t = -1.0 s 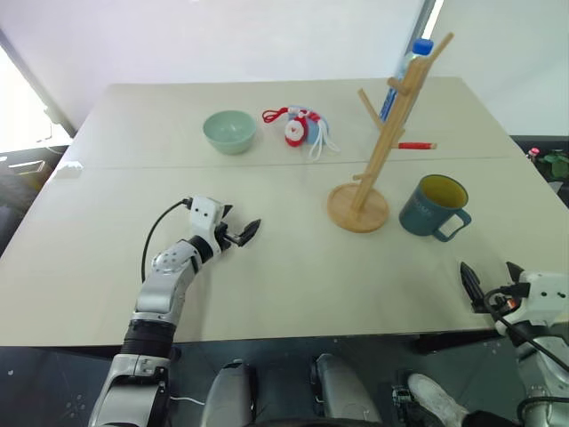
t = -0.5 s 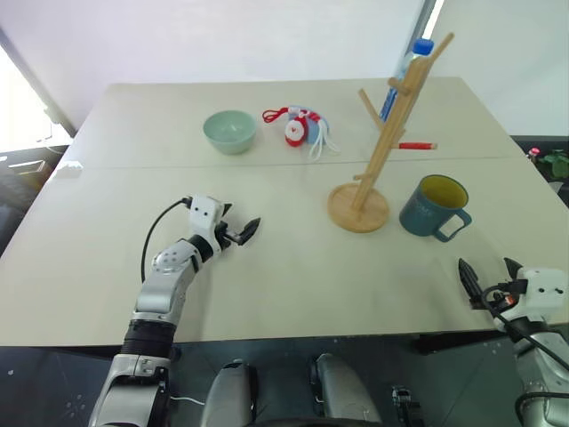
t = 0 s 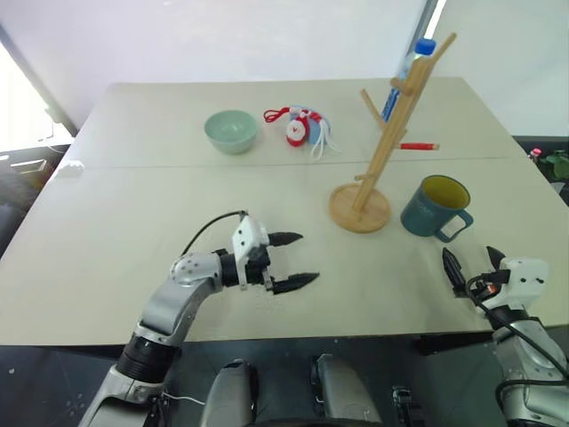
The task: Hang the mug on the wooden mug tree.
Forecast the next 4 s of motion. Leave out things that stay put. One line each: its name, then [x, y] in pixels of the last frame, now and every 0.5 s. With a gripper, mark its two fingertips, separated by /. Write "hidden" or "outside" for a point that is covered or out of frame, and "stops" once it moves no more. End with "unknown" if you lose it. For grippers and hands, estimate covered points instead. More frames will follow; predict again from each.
teal mug with yellow interior: [435, 207] [435, 207] [437, 206] [440, 220] [412, 230] [410, 187] [417, 178] [397, 175] [404, 181]
left gripper: [302, 236]/[319, 274] [314, 241]/[329, 282] [314, 240]/[329, 281] [311, 241]/[326, 283] [308, 239]/[323, 280] [304, 220]/[321, 260] [302, 216]/[320, 255] [306, 191]/[325, 233] [303, 188]/[325, 230]
right gripper: [444, 247]/[487, 246] [440, 232]/[484, 234] [448, 227]/[481, 226] [457, 229]/[466, 225] [437, 212]/[442, 206] [436, 160]/[442, 154] [444, 150]/[449, 144] [421, 152]/[428, 145] [424, 152]/[451, 114]

